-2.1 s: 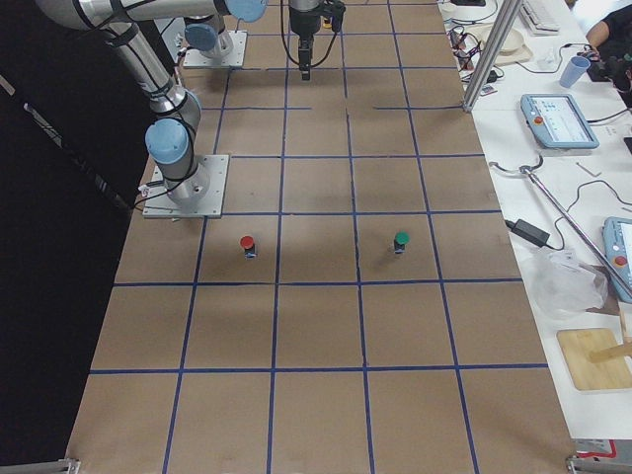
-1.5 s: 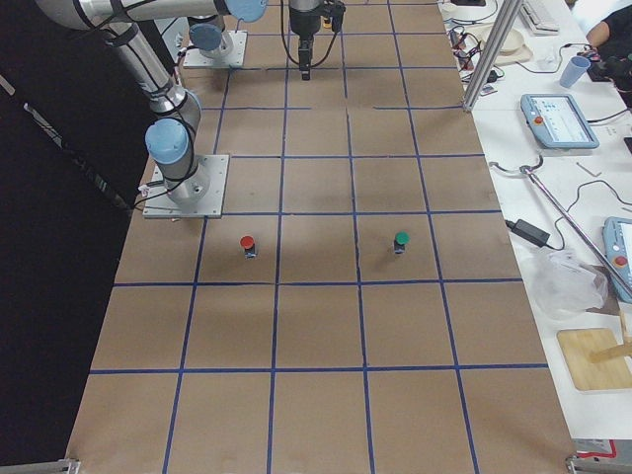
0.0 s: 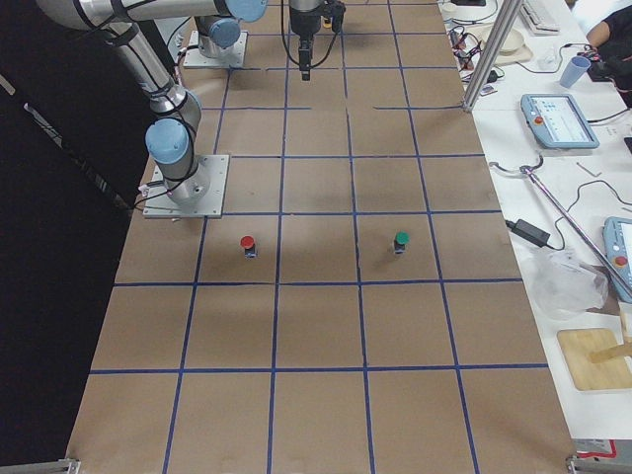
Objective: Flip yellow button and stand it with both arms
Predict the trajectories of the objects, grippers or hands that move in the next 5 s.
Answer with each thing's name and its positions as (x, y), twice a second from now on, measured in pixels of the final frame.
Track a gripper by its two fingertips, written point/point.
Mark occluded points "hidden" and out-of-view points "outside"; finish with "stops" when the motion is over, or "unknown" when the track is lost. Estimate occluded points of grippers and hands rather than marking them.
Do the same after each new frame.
robot's left gripper: outside/(332, 6) (336, 6)/(326, 14) (335, 6)/(326, 14) (334, 6)/(325, 14) (333, 6)/(325, 14) (332, 8)/(326, 14) (331, 8)/(327, 12) (331, 5)/(326, 8) (331, 16)/(327, 17) (333, 22)/(330, 19) (329, 22)/(326, 16)
robot's right gripper: (309, 60)/(306, 79) (309, 60)/(306, 80) (309, 60)/(306, 79) (308, 59)/(306, 78) (308, 60)/(305, 79) (308, 60)/(305, 79) (308, 60)/(305, 80) (310, 59)/(306, 79) (320, 49)/(304, 72) (331, 39)/(307, 59) (343, 27)/(314, 40)

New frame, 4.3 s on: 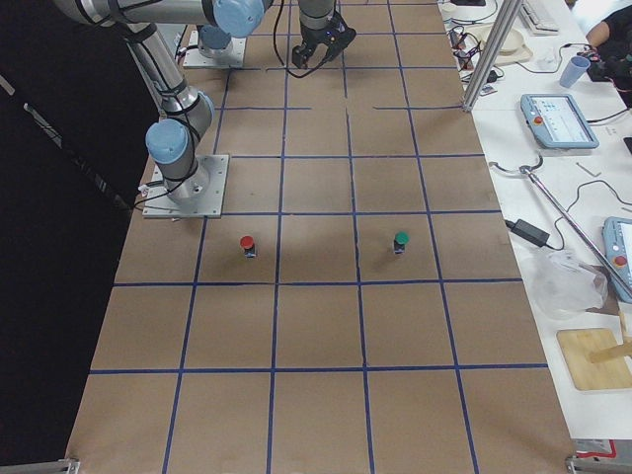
robot's left gripper: (332, 22)/(328, 20) (331, 21)/(328, 16) (331, 21)/(328, 14) (330, 19)/(329, 11) (328, 16)/(327, 8) stops
robot's right gripper: (327, 43)/(305, 65) (340, 32)/(313, 48) (345, 18)/(315, 28) (341, 24)/(312, 32) (339, 30)/(309, 37) (347, 27)/(317, 31) (343, 22)/(314, 26) (339, 22)/(310, 25) stops

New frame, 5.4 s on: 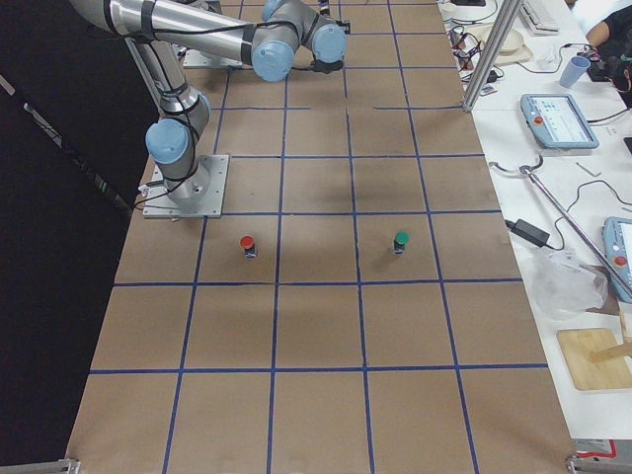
yellow push button: hidden hidden hidden hidden hidden hidden hidden (313, 96) (315, 128) (325, 161) (334, 187)
robot's left gripper: (328, 12)/(326, 3) (328, 12)/(326, 3) (328, 12)/(326, 3) (328, 11)/(326, 3) (328, 13)/(326, 1) (332, 12)/outside (349, 11)/outside (357, 19)/(362, 9) (364, 12)/(370, 10) outside/(367, 6) outside/(356, 4)
robot's right gripper: (336, 24)/(308, 26) (335, 24)/(307, 26) (333, 23)/(310, 24) (331, 19)/(318, 19) (332, 18)/(319, 18) (333, 22)/(320, 23) (329, 48)/(316, 53) (321, 90)/(312, 100) (319, 120)/(318, 133) (330, 151)/(337, 162) (334, 181)/(344, 189)

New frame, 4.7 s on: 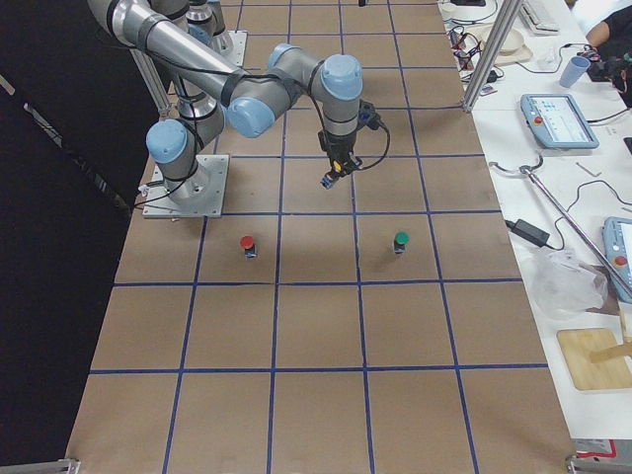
yellow push button: (332, 175) (335, 197) (339, 218) (342, 235) (346, 236) (347, 238) stops
robot's left gripper: outside/(363, 6) outside outside outside outside stops
robot's right gripper: (334, 166)/(343, 175) (334, 190)/(345, 197) (338, 214)/(349, 220) (339, 227)/(352, 232) (338, 230)/(350, 234) (340, 228)/(352, 232) (340, 231)/(352, 234) (339, 231)/(354, 235) (337, 229)/(357, 236) (335, 222)/(359, 233) (336, 200)/(358, 221)

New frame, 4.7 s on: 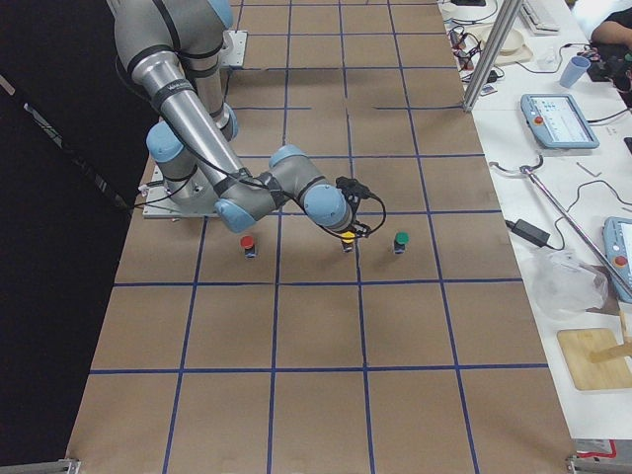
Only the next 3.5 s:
robot's right gripper: (335, 214)/(360, 228) (339, 187)/(355, 212) (337, 147)/(334, 173) (324, 104)/(314, 124) (315, 64)/(305, 84) (308, 53)/(301, 72) stops

